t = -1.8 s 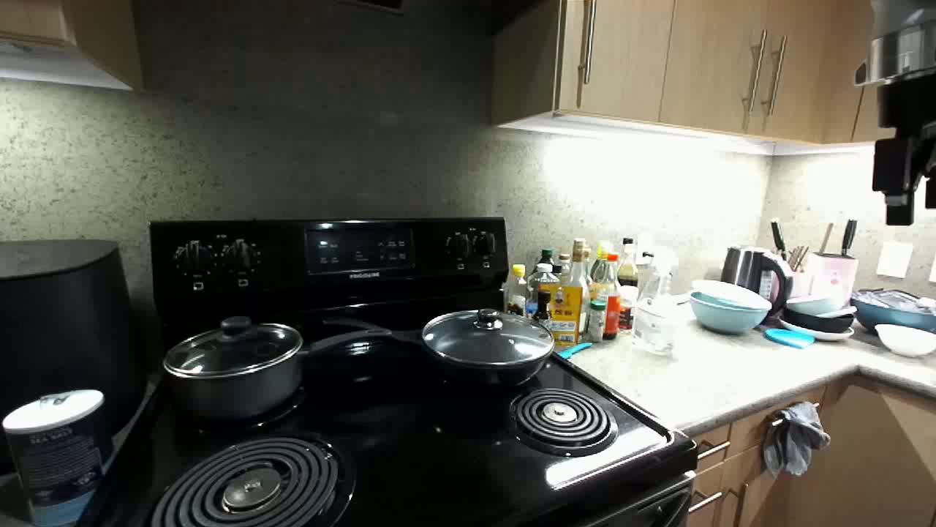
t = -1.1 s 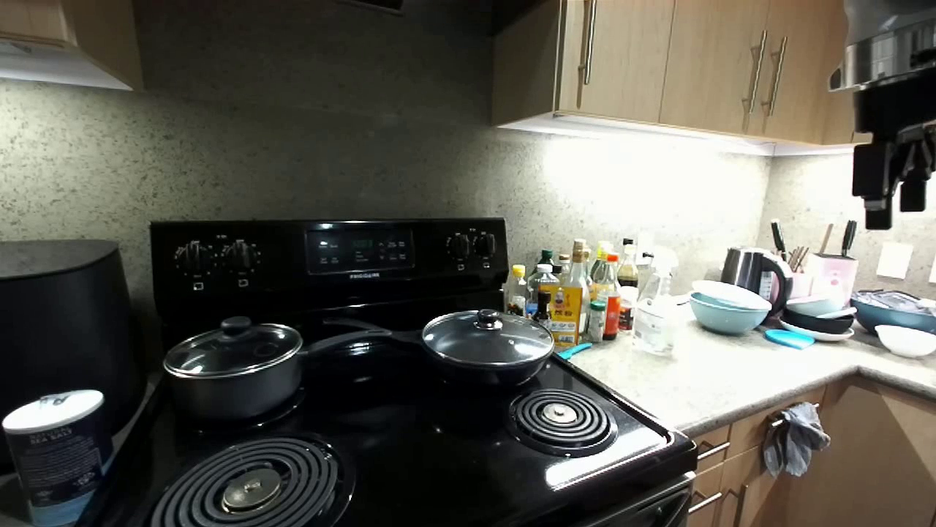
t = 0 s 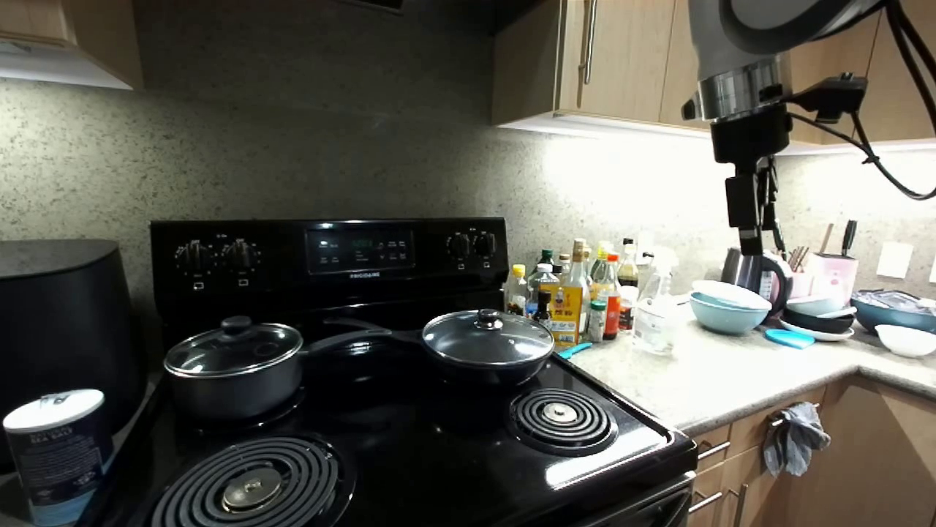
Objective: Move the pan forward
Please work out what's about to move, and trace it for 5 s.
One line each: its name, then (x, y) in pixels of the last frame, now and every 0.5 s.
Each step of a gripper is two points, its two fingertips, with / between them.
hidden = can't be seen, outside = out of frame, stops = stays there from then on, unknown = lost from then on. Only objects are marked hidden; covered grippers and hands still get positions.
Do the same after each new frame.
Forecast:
gripper: (768, 229)/(753, 253) (697, 242)/(691, 268) (642, 247)/(644, 274) (640, 248)/(644, 275) (579, 276)/(596, 303) (552, 275)/(568, 302) (516, 277)/(527, 306) (485, 291)/(489, 320) (477, 294)/(481, 323) (449, 307)/(447, 335) (450, 306)/(446, 333)

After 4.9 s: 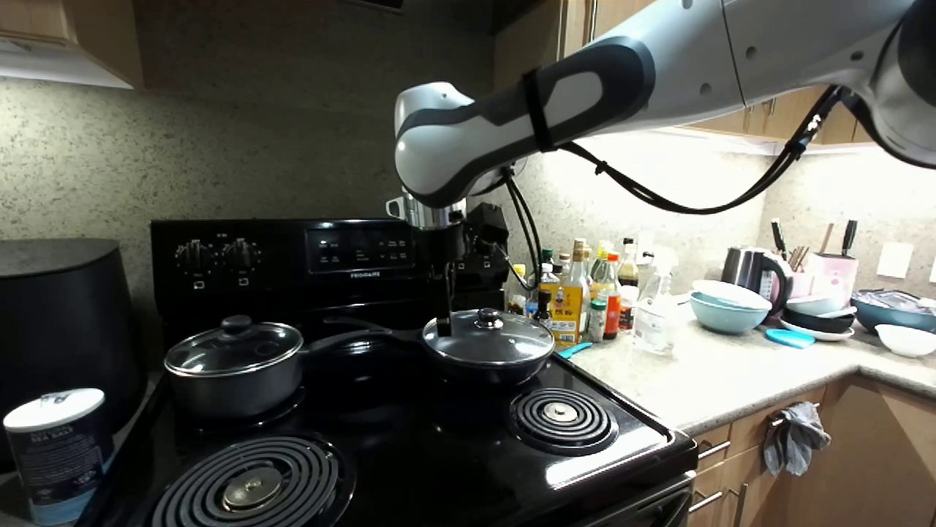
gripper: (450, 307)/(446, 334) (448, 311)/(443, 338) (449, 328)/(443, 354) (450, 328)/(443, 355) (445, 323)/(434, 351) (452, 324)/(439, 351) (437, 317)/(424, 345) (431, 319)/(418, 347) stops

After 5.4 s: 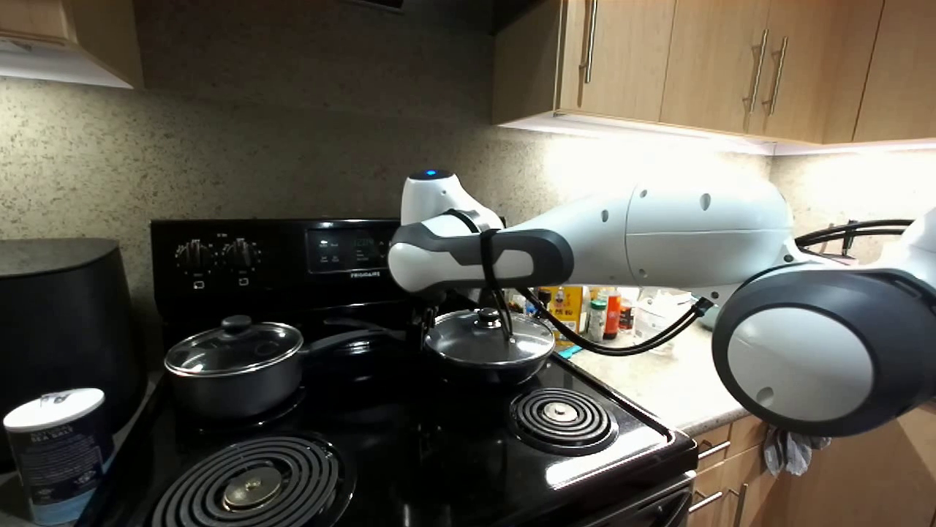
gripper: (431, 328)/(419, 357) (430, 326)/(417, 355) (415, 320)/(401, 350) (417, 325)/(402, 355) (416, 329)/(403, 355) (409, 337)/(402, 350) (403, 344)/(402, 345) (405, 339)/(399, 349) (406, 311)/(393, 335) (415, 301)/(398, 329) (411, 319)/(394, 347)

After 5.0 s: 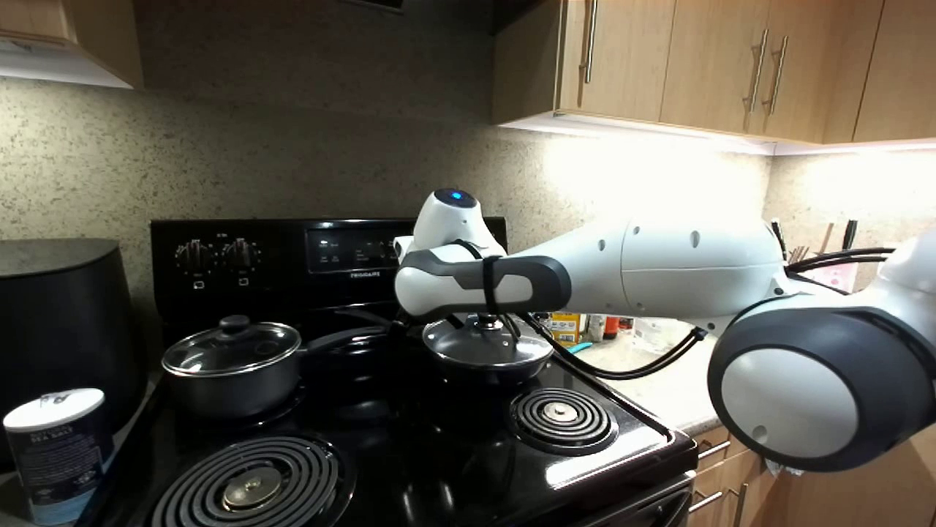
gripper: (411, 319)/(394, 347) (406, 326)/(391, 353) (407, 326)/(392, 354) (407, 327)/(393, 354) (401, 336)/(392, 349) (392, 346)/(392, 347) (373, 306)/(373, 306) (364, 277)/(360, 282) (383, 284)/(369, 302) (411, 310)/(392, 333) (412, 330)/(393, 349)

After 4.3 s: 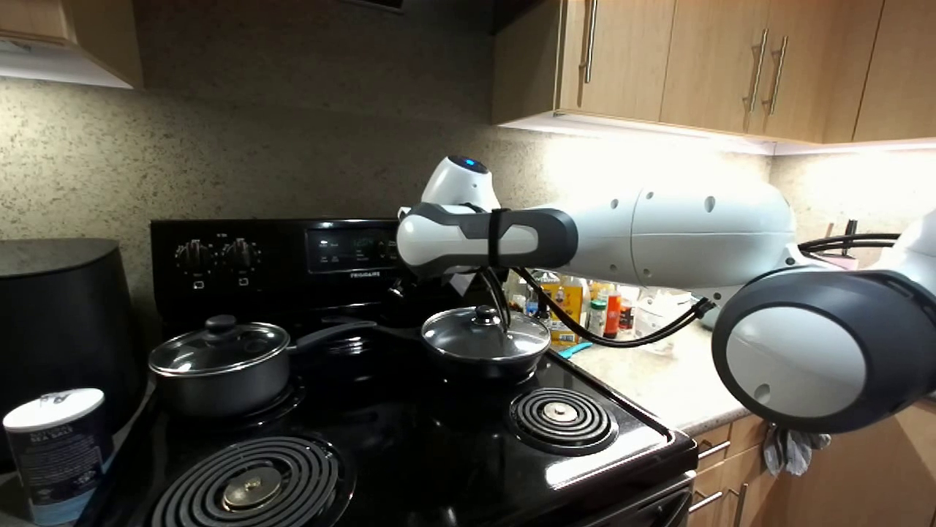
gripper: (404, 298)/(385, 321) (414, 330)/(394, 350) (413, 328)/(394, 347) (423, 323)/(405, 345) (422, 325)/(405, 343) (417, 330)/(405, 343) (419, 329)/(399, 349) (426, 341)/(408, 361) (429, 338)/(412, 358) (416, 325)/(397, 346) (416, 333)/(396, 354)

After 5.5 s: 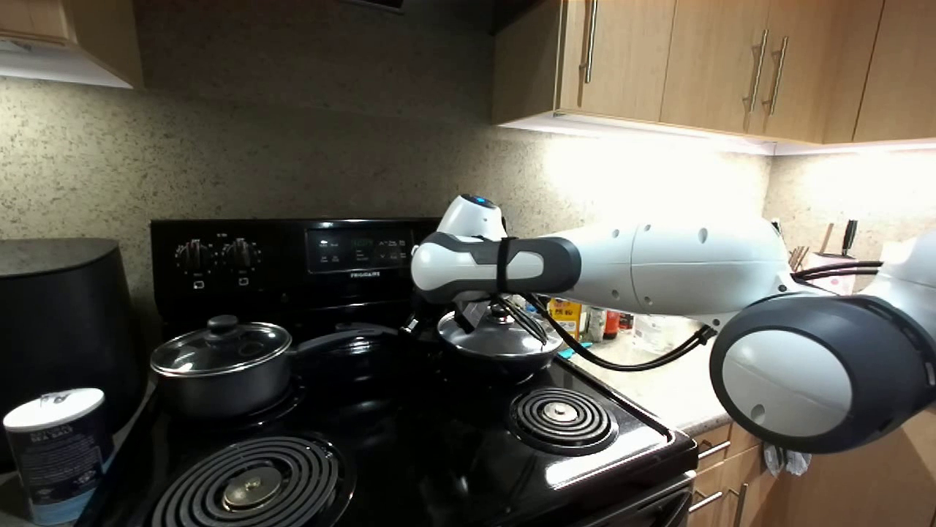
black frying pan with glass lid: (493, 341) (490, 340) (485, 343) (485, 346) (499, 351) (508, 359) (508, 360) (495, 363) stops
gripper: (411, 344)/(400, 357) (404, 350)/(402, 352) (378, 339)/(378, 339) (377, 336)/(377, 336) (388, 353)/(388, 353) (394, 354)/(394, 354) (398, 351)/(398, 351) (372, 356)/(372, 356) (368, 360)/(368, 360) (367, 373)/(367, 373) (367, 378)/(367, 378)

